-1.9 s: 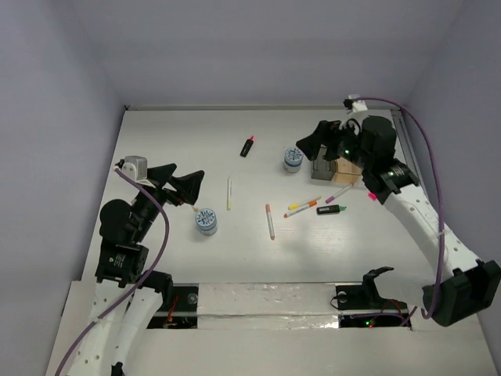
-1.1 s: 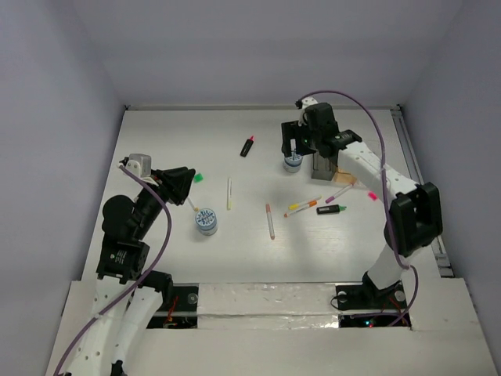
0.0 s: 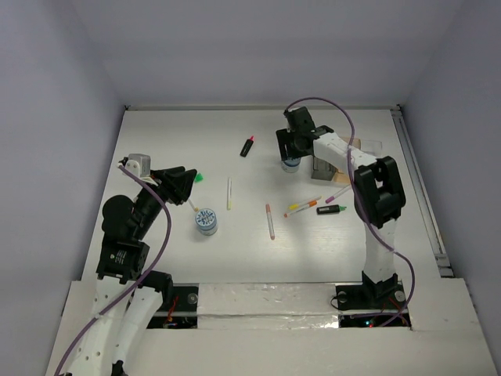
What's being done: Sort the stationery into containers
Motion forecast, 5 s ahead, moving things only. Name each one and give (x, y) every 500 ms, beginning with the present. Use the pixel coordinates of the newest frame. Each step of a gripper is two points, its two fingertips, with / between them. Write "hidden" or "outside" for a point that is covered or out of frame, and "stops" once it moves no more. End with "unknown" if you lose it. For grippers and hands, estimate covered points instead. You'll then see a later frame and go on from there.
blue patterned-lid jar: (290, 159) (310, 142) (320, 139) (325, 142) (325, 146) (324, 148) (324, 148) (324, 148) (324, 148) (324, 148) hidden
blue patterned-lid jar: (206, 222) (206, 222) (206, 222) (206, 222) (206, 222) (206, 222) (206, 222) (206, 222) (211, 212) (264, 157) (306, 153)
robot's left gripper: (186, 167)/(196, 169) (185, 167)/(196, 169) (185, 167)/(196, 169) (185, 167)/(197, 169) (185, 167)/(197, 169) (185, 167)/(197, 169) (168, 165)/(179, 165) (156, 166)/(168, 165) (158, 167)/(171, 165) (161, 167)/(174, 166) (163, 166)/(176, 166)
robot's right gripper: (285, 157)/(301, 153) (302, 132)/(320, 131) (317, 133)/(335, 134) (322, 135)/(339, 137) (323, 138)/(341, 139) (316, 132)/(322, 133) (222, 199)/(235, 181) (203, 227)/(214, 206) (204, 220)/(213, 204) (283, 126)/(302, 123) (318, 141)/(336, 142)

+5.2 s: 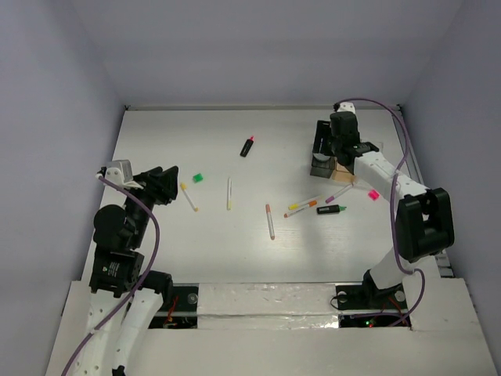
blue patterned-lid jar: (323, 152) (325, 158) (324, 162) stops
white pen with pale yellow cap: (229, 193) (229, 193) (229, 193) (229, 193) (229, 193) (229, 193) (231, 193) (265, 180) (341, 148) (349, 151) (344, 156)
robot's left gripper: (163, 166)/(177, 166) (164, 166)/(177, 166) (168, 166)/(181, 165) (191, 168)/(196, 167) (217, 178)/(219, 178) (189, 190)/(196, 187) (174, 207)/(185, 199) (174, 211)/(184, 204) (175, 205)/(186, 197) (179, 202)/(188, 196) (179, 201)/(189, 195)
robot's right gripper: (318, 144)/(336, 145) (321, 151)/(339, 153) (317, 153)/(340, 156) (304, 143)/(304, 143) (271, 165)/(271, 165) (230, 191)/(244, 186) (228, 185)/(232, 184) (241, 183)/(241, 183) (352, 127)/(352, 127) (349, 148)/(353, 149) (339, 141)/(359, 148)

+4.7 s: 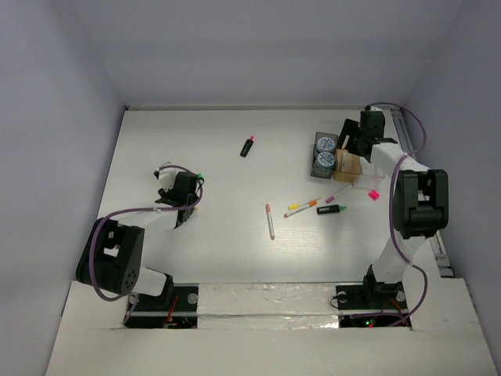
white pen with amber cap: (189, 197) hidden hidden (229, 177) (282, 167) (336, 157) (356, 155) (354, 159) (352, 162) (352, 167) hidden
robot's left gripper: (179, 202)/(188, 196) (180, 199)/(191, 193) (185, 192)/(187, 191) (227, 178)/(229, 177) (322, 150)/(324, 150) (354, 152)/(356, 152) (355, 148)/(357, 148) (350, 149)/(355, 148) (348, 148)/(354, 147) (307, 117)/(313, 117) (243, 148)/(251, 148)
robot's right gripper: (341, 144)/(361, 151) (327, 132)/(348, 136) (320, 143)/(340, 147) (332, 131)/(356, 134) (364, 139)/(365, 139) (359, 153)/(362, 153) (360, 158)/(362, 158) (357, 160)/(361, 160) (355, 160)/(358, 160) (349, 160)/(352, 160) (326, 166)/(328, 166)

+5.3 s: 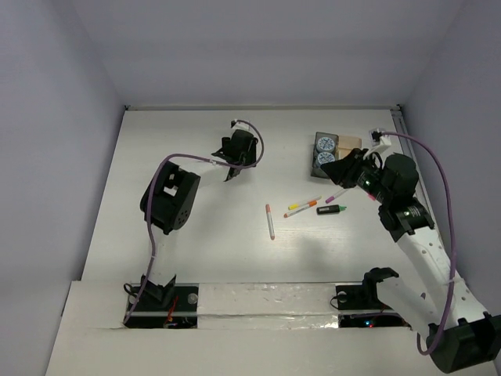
black highlighter with pink tip: hidden hidden hidden hidden (264, 179) (259, 191) (261, 195) (263, 196) (256, 193) (223, 179) (213, 185)
pink highlighter cap: (373, 195) (373, 195) hidden hidden hidden hidden hidden hidden hidden hidden (251, 225)
robot's left gripper: (234, 158)/(250, 158) (237, 147)/(252, 149) (242, 147)/(247, 148) (240, 165)/(246, 165) (260, 184)/(265, 186) (255, 196)/(259, 198) (258, 201)/(263, 203) (259, 201)/(263, 203) (257, 199)/(262, 202) (221, 185)/(227, 185) (207, 190)/(214, 189)
robot's right gripper: (321, 164)/(324, 164) (316, 164)/(320, 164) (317, 164)/(321, 163) (330, 173)/(347, 178) (362, 186)/(378, 196) (372, 193)/(388, 204) (366, 191)/(382, 201) (371, 193)/(380, 198) (359, 185)/(367, 189) (259, 214)/(266, 211) (245, 232)/(257, 221)

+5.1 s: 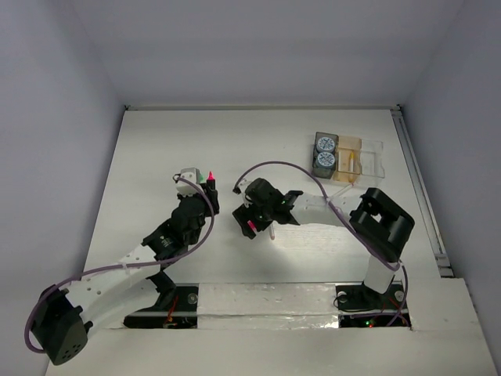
black highlighter with pink tip: (211, 186) (218, 188) (222, 189) (225, 189) (228, 188) stops
robot's left gripper: (208, 191)/(215, 190) (215, 193)/(221, 193) (219, 195)/(225, 195) (220, 194)/(226, 195) (225, 194)/(230, 195) (226, 193)/(232, 195) (228, 194)/(233, 195) (231, 196)/(239, 199) (233, 199)/(239, 200) stops
robot's right gripper: (245, 232)/(258, 219) (243, 236)/(257, 225) (236, 240)/(252, 232) (243, 224)/(260, 215) (235, 183)/(250, 176) (225, 187)/(239, 183) (227, 185)/(229, 185) (227, 183)/(230, 183) (226, 183)/(229, 182) (226, 185)/(229, 184) (223, 188)/(235, 185)

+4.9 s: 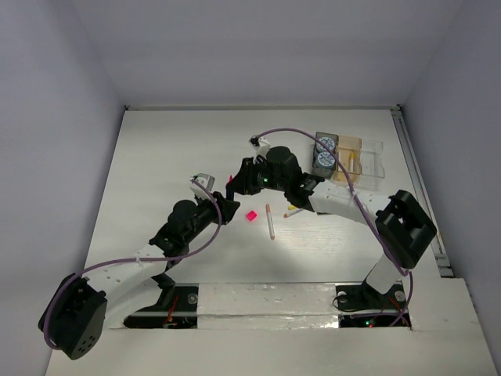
black highlighter with pink tip: (230, 190) (228, 192) (226, 195) (223, 194) (219, 194) (217, 193) (219, 193) (227, 196) (236, 193) (246, 189) (258, 202)
pink highlighter cap: (251, 215) hidden hidden hidden hidden (249, 215) (250, 215) hidden hidden (267, 150) (258, 160)
robot's left gripper: (233, 200)/(238, 202) (227, 200)/(233, 201) (227, 205)/(233, 206) (225, 204)/(231, 205) (224, 202)/(230, 203) (219, 203)/(225, 204) (219, 203)/(225, 203) (231, 207)/(237, 208) (242, 205)/(248, 207) (259, 204)/(261, 206) (265, 217)/(266, 216)
robot's right gripper: (226, 187)/(230, 185) (242, 188)/(249, 186) (243, 220)/(259, 217) (239, 217)/(254, 215) (241, 211)/(254, 208) (244, 212)/(254, 209) (249, 212)/(256, 211) (245, 164)/(253, 163) (241, 163)/(248, 161) (265, 138)/(269, 134) (255, 160)/(257, 156)

